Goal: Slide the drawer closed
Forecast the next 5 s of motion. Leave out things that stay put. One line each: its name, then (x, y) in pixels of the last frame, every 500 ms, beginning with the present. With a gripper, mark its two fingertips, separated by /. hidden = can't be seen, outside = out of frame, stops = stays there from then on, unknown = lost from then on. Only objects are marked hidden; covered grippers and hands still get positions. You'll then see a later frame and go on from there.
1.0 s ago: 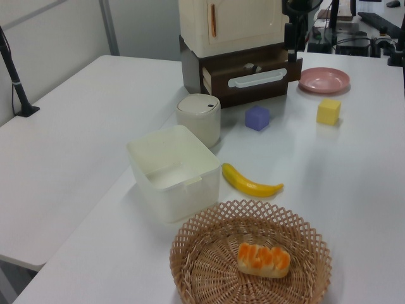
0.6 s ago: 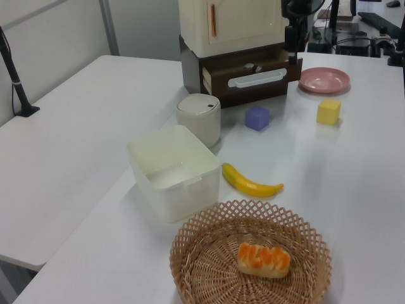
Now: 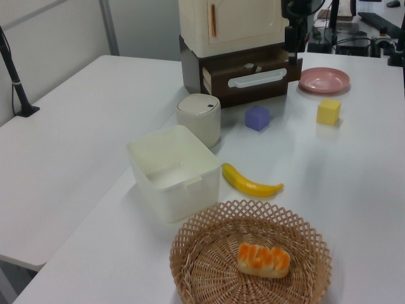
dark brown drawer with white handle: (252, 73) (252, 73) (252, 73) (252, 73) (252, 73) (252, 73) (251, 72) (247, 67) (244, 62) stops
gripper: (300, 53)/(293, 64) (300, 53)/(293, 64) (300, 54)/(293, 65) (300, 64)/(293, 69) (282, 82)/(277, 83) (269, 96)/(264, 98) (261, 90)/(257, 91) (256, 83)/(252, 83) (251, 76)/(247, 76) stops

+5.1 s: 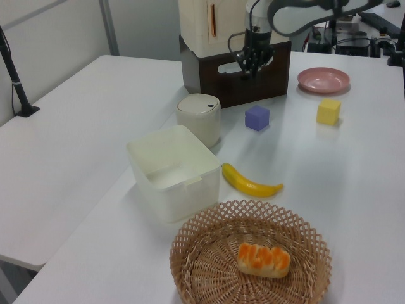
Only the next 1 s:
gripper: (253, 77)/(249, 78) (280, 81)/(275, 87) (296, 59)/(289, 70)

